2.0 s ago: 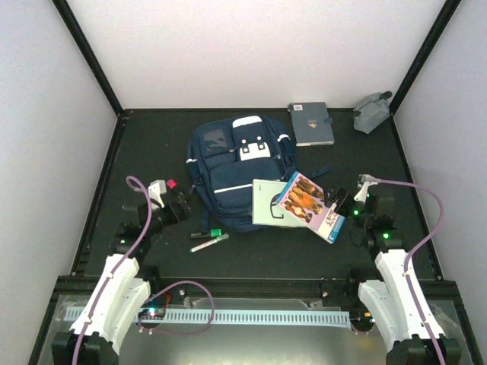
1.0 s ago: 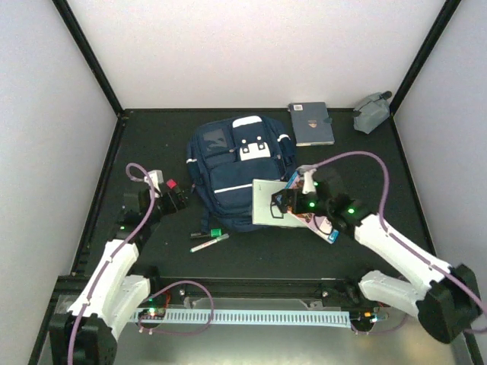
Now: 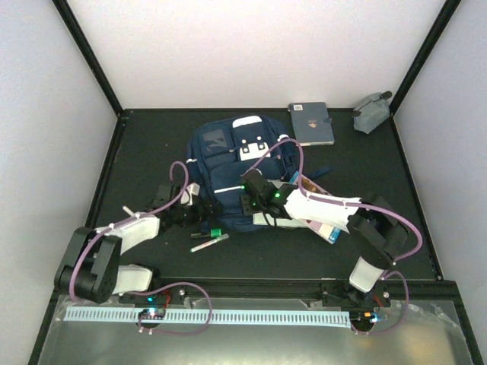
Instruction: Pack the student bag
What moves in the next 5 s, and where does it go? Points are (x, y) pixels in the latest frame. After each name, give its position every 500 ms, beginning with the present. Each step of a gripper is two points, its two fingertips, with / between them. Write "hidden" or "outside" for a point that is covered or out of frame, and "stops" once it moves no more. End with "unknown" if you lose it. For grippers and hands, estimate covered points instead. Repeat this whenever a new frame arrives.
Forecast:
navy backpack: (241, 172) (242, 171) (237, 169) (229, 161) (223, 166) (218, 170) stops
dark blue notebook: (311, 123) (311, 123) (311, 123) (311, 123) (311, 123) (311, 123) (311, 123) (308, 125) (302, 129) stops
pink book with dogs on the cover: (312, 208) (333, 213) stops
pale green book: (280, 204) (299, 209) (300, 213) (298, 217) stops
left gripper: (216, 204)/(218, 212) (212, 202)/(212, 210) (196, 195)/(197, 201) (187, 180)/(188, 187) (183, 175)/(185, 184) (181, 172)/(183, 182) (187, 177)/(188, 184) (193, 178)/(193, 183) (196, 179)/(196, 183) stops
right gripper: (243, 211)/(242, 198) (273, 220)/(270, 209) (293, 219)/(293, 205) (264, 213)/(262, 200) (290, 183)/(290, 170) (315, 151)/(317, 139) (323, 124)/(326, 113) (310, 128)/(313, 119) (295, 141)/(297, 130) (301, 125)/(303, 115) (316, 107)/(319, 98)

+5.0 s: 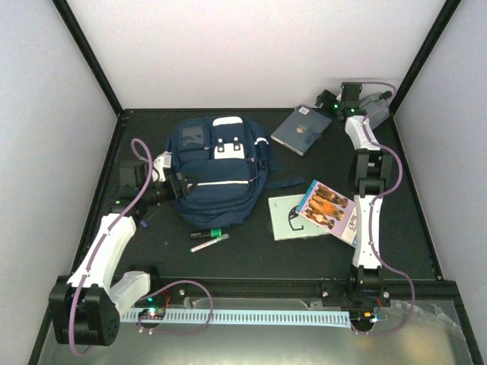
dark blue notebook: (301, 129) (299, 130) (289, 136) (287, 145) (287, 145) (287, 149) (286, 161) stops
right gripper: (317, 106)/(320, 97) (324, 112)/(326, 105) (314, 138)/(317, 130) (303, 144)/(306, 135) (306, 123)/(308, 112) (300, 133)/(303, 122) (301, 157)/(304, 147) (323, 124)/(327, 112) (339, 108)/(345, 96) (339, 111)/(345, 101) (342, 114)/(350, 107)

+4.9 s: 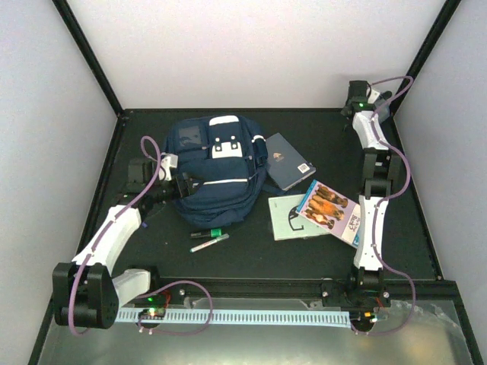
navy backpack: (215, 170) (215, 170) (215, 170) (215, 170) (215, 170) (215, 170) (215, 170) (221, 170) (236, 171) (250, 177) (254, 179)
grey pencil pouch: (372, 113) (372, 113) (361, 126) (358, 171) (366, 189) (369, 196) stops
left gripper: (204, 181)/(204, 184) (204, 181)/(204, 184) (203, 181)/(203, 184) (202, 184)/(200, 192) (194, 188)/(194, 199) (189, 191)/(190, 201) (192, 193)/(193, 199) (193, 188)/(192, 198) (196, 176)/(192, 197) (210, 188)/(210, 199) (217, 195)/(217, 201)
right gripper: (342, 114)/(350, 106) (342, 116)/(350, 109) (339, 126)/(346, 120) (344, 168)/(349, 160) (315, 190)/(318, 180) (280, 203)/(279, 191) (262, 196)/(263, 185) (262, 188)/(263, 180) (280, 179)/(281, 171) (285, 186)/(283, 178) (264, 228)/(258, 218)

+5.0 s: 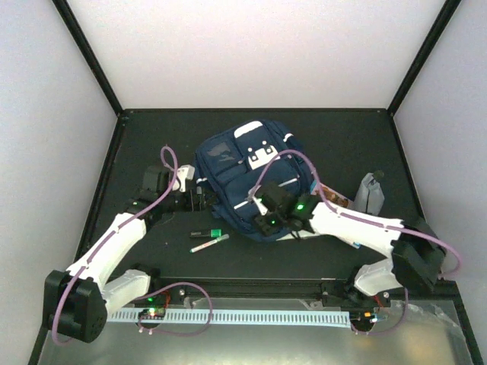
navy backpack: (254, 179) (252, 170) (251, 169) (253, 165) (254, 166) (255, 168) (257, 166) (260, 162) (260, 163) (256, 170) (255, 172)
left gripper: (217, 195)/(217, 201) (215, 195)/(215, 200) (213, 195)/(213, 200) (201, 191)/(202, 197) (198, 191)/(199, 197) (201, 192)/(201, 198) (202, 192)/(202, 198) (202, 192)/(202, 198) (204, 192)/(204, 198) (218, 192)/(218, 197) (226, 194)/(226, 200)
right gripper: (263, 231)/(256, 221) (245, 239)/(232, 230) (238, 228)/(229, 218) (222, 220)/(217, 211) (228, 206)/(223, 198) (236, 204)/(228, 194) (228, 204)/(220, 194) (214, 195)/(209, 187) (228, 184)/(224, 177) (263, 197)/(257, 189) (265, 196)/(258, 187)

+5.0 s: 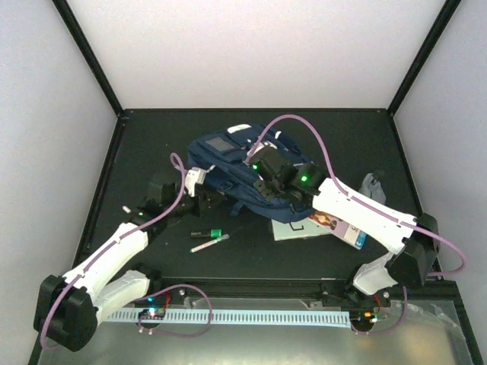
left gripper: (226, 195)/(226, 200) (222, 201)/(221, 209) (224, 198)/(223, 205) (226, 197)/(226, 204) (229, 198)/(229, 204) (237, 203)/(236, 210) (246, 209)/(244, 217) (254, 215)/(251, 224) (258, 218)/(253, 227) (267, 220)/(263, 229) (270, 220)/(268, 228)
right gripper: (265, 196)/(258, 187) (266, 191)/(260, 182) (266, 189)/(260, 180) (266, 189)/(260, 180) (266, 189)/(260, 180) (267, 185)/(261, 176) (267, 180)/(261, 171) (267, 174)/(262, 166) stops

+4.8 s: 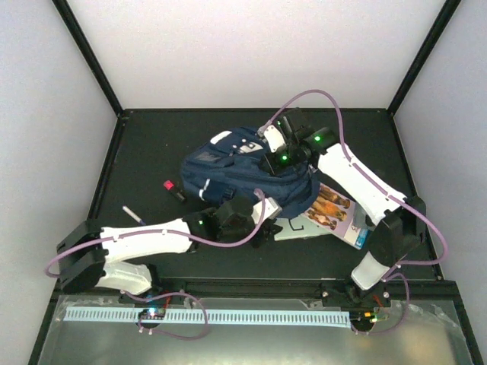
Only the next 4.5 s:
left gripper: (280, 223)/(275, 231) (251, 214)/(254, 220) (232, 199)/(239, 202) (237, 195)/(244, 198) (238, 196)/(245, 199) (240, 195)/(247, 197) (242, 192)/(249, 194) (243, 192)/(250, 194) (243, 192)/(250, 195) (239, 195)/(246, 197)
right gripper: (266, 170)/(262, 163) (272, 173)/(267, 165) (277, 174)/(272, 165) (277, 172)/(272, 163) (279, 173)/(273, 164) (288, 179)/(281, 167) (289, 209)/(285, 197) (286, 218)/(284, 207) (281, 213)/(280, 205) (287, 210)/(287, 204)

